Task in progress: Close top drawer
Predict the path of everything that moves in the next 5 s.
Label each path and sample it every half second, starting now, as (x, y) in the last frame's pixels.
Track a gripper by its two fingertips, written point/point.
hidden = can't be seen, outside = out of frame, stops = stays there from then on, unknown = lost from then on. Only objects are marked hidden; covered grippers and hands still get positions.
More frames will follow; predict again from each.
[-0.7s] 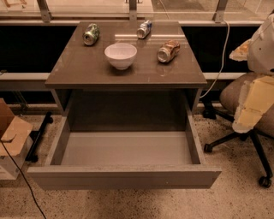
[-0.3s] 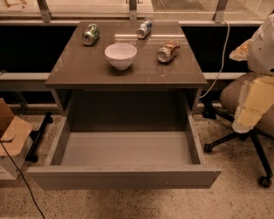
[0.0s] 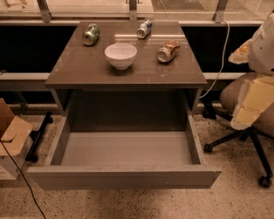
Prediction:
gray drawer: (125, 138) (125, 138) (125, 138) (125, 138) (125, 138) (125, 138) (125, 138) (126, 136) (126, 131) (126, 128) (126, 126)
robot gripper with yellow fingers: (230, 59)/(236, 127) (224, 91)/(227, 121) (221, 119)/(223, 130) (218, 145)/(220, 149) (214, 158)/(217, 162) (209, 167)/(211, 172) (199, 178)/(201, 182) (190, 182)/(192, 186) (183, 175)/(186, 180) (179, 171)/(181, 176) (176, 165)/(178, 169)

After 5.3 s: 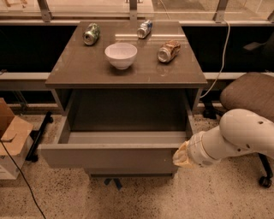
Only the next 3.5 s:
gray drawer: (126, 124) (126, 117) (126, 115) (126, 115) (126, 114) (126, 110) (126, 106) (126, 104)
robot gripper with yellow fingers: (173, 159)/(176, 163) (172, 150)/(174, 153) (171, 146)/(173, 150) (166, 144)/(168, 148) (162, 141)/(164, 145) (159, 133)/(160, 137) (156, 125)/(158, 129) (154, 121)/(155, 134)

